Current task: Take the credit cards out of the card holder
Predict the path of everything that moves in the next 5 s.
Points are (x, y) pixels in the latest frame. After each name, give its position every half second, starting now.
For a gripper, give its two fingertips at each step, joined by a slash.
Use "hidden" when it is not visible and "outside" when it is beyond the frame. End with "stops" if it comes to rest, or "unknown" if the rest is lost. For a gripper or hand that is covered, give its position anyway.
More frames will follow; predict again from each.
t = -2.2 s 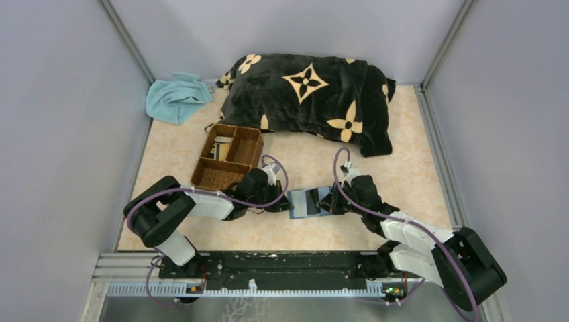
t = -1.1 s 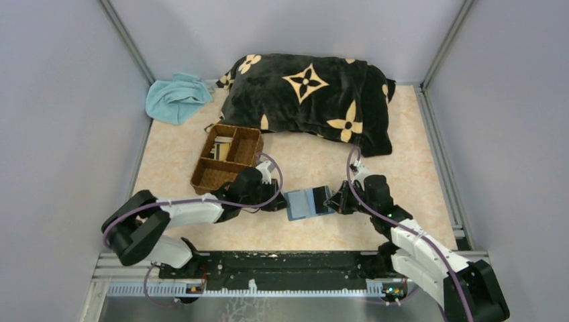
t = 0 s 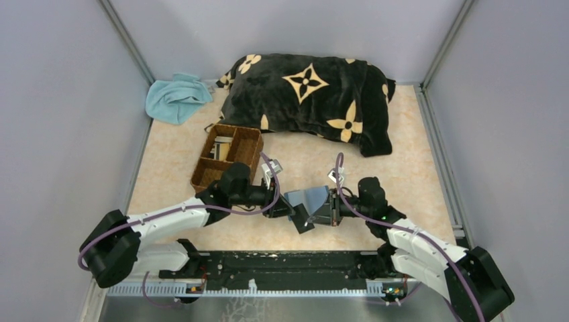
black credit card: (301, 219) (300, 221) (298, 218) (265, 178) (223, 149) (213, 149) hidden hidden hidden hidden (220, 153)
robot's left gripper: (293, 209)/(295, 213) (296, 215)/(296, 215) (295, 212)/(295, 212) (260, 170)/(260, 170) (214, 150)/(214, 150) (205, 141)/(205, 141) (209, 134)/(209, 134) (210, 137)/(210, 137) (210, 133)/(223, 130) (220, 138)/(232, 136) (283, 181)/(283, 181)
robot's right gripper: (307, 219)/(307, 219) (306, 221)/(306, 221) (306, 216)/(309, 214) (315, 201)/(322, 199) (315, 205)/(321, 203) (314, 208)/(320, 207) (314, 211)/(320, 209) (314, 210)/(320, 209) (314, 210)/(320, 209) (315, 210)/(320, 208) (323, 202)/(323, 202)

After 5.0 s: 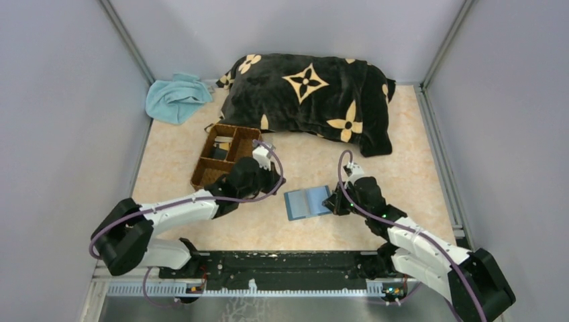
robot's left gripper: (284, 179)/(284, 179) (270, 189)/(272, 189) (256, 202)/(258, 202) (254, 205)/(256, 205) (256, 206)/(258, 206) (263, 206)/(265, 206) (287, 204)/(288, 205) (304, 203)/(306, 204) (318, 198)/(319, 198) (313, 201)/(314, 201) (281, 209)/(282, 209)
robot's right gripper: (323, 202)/(323, 202) (293, 198)/(306, 193) (289, 202)/(303, 195) (291, 201)/(301, 197) (295, 200)/(300, 198) (301, 200)/(307, 198) (304, 197)/(310, 197) (309, 198)/(314, 197) (312, 196)/(324, 196) (317, 193)/(326, 192) (297, 206)/(316, 200)

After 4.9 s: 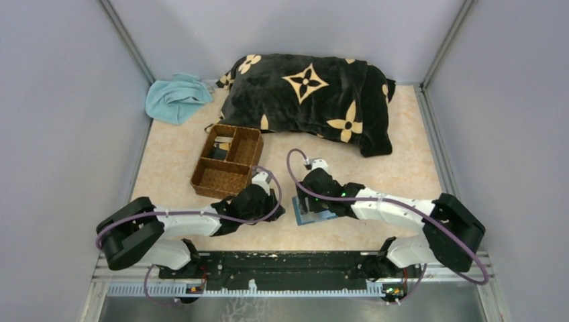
blue card holder: (317, 207) (318, 207) (321, 207) (322, 207) (322, 207) (323, 207) (322, 209) (325, 211) (327, 214) (326, 217) (322, 215)
robot's left gripper: (283, 209)/(284, 209) (271, 210)/(272, 210) (269, 211)/(270, 211) (269, 211)/(270, 211) (272, 213)/(273, 213) (287, 206)/(288, 206) (301, 201)/(302, 201) (310, 197)/(311, 197) (309, 200)/(310, 200) (310, 200)/(311, 200) (306, 197)/(307, 197)
robot's right gripper: (300, 206)/(318, 201) (294, 207)/(313, 200) (299, 206)/(313, 201) (303, 204)/(309, 202) (308, 203)/(313, 201) (311, 203)/(314, 203) (310, 203)/(313, 203) (311, 205)/(315, 205) (314, 205)/(317, 205) (316, 207)/(316, 207) (319, 204)/(319, 204)

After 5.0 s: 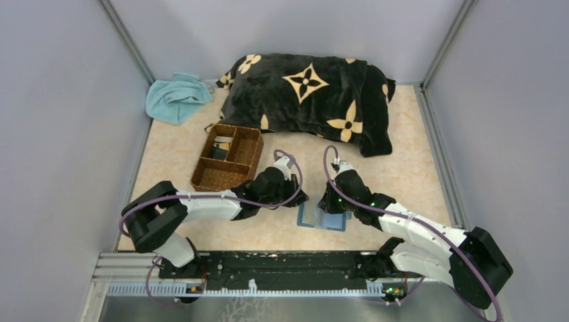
blue card holder: (322, 215) (328, 217) (334, 222) (333, 220) (320, 213) (321, 213) (320, 214) (320, 214) (320, 214) (319, 214) (317, 209)
gold credit card: (317, 214) (323, 217) (329, 221) (329, 220) (309, 214) (310, 214) (314, 220) (313, 220) (313, 220) (312, 219) (306, 211)
robot's left gripper: (306, 197)/(307, 197) (310, 205)/(311, 205) (322, 206)/(323, 207) (318, 207)/(319, 208) (309, 203)/(311, 203) (313, 209)/(314, 209) (321, 214)/(323, 214) (330, 210)/(331, 210) (310, 204)/(312, 204) (291, 196)/(306, 195) (290, 192)/(290, 192)
robot's right gripper: (319, 204)/(319, 204) (322, 208)/(322, 208) (325, 209)/(325, 209) (327, 209)/(327, 209) (322, 204)/(322, 204) (322, 204)/(322, 204) (319, 202)/(330, 202) (335, 199)/(337, 199) (336, 204)/(336, 204) (331, 225)/(331, 225) (318, 221)/(318, 221)

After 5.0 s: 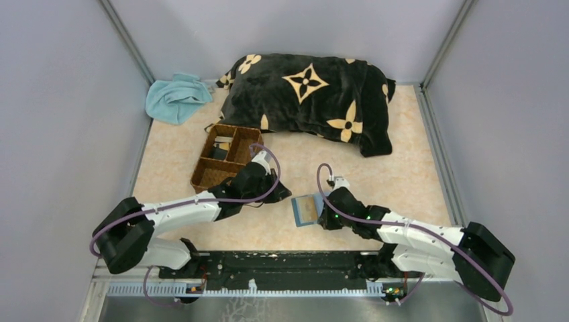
robot's left gripper: (290, 192)/(290, 192) (299, 202)/(299, 202) (299, 211)/(299, 211) (302, 212)/(302, 212) (303, 212)/(303, 212) (303, 212)/(303, 212) (304, 213)/(304, 213) (302, 213)/(302, 213) (299, 207)/(299, 207) (299, 208)/(299, 208) (311, 213)/(311, 213)
robot's right gripper: (318, 221)/(318, 221) (320, 208)/(320, 208) (318, 207)/(318, 207) (320, 211)/(323, 211) (311, 208)/(319, 208) (311, 213)/(318, 213) (310, 211)/(315, 212) (311, 207)/(315, 208) (324, 217)/(324, 217) stops

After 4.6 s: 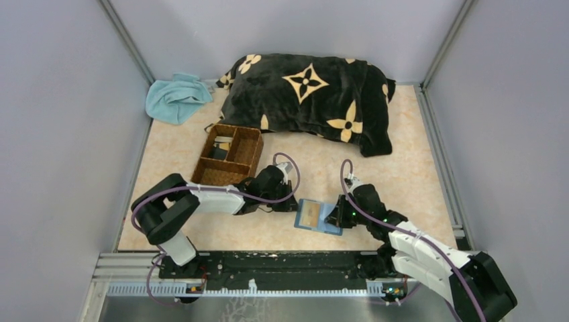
gold credit card: (309, 214) (314, 214) (319, 213) (321, 213) (323, 213) stops
robot's left gripper: (300, 209)/(300, 209) (312, 213)/(312, 213) (317, 212)/(317, 212) (318, 211)/(318, 211) (318, 212)/(318, 212) (318, 212)/(318, 212) (302, 200)/(302, 200) (311, 209)/(311, 209) (309, 216)/(316, 216) (315, 216)/(323, 217) (321, 219)/(323, 219)
robot's right gripper: (325, 220)/(325, 220) (325, 219)/(325, 219) (327, 219)/(328, 219) (325, 212)/(330, 213) (328, 208)/(334, 208) (328, 208)/(335, 208) (332, 208)/(337, 208) (334, 210)/(334, 210) (338, 215)/(338, 215) stops

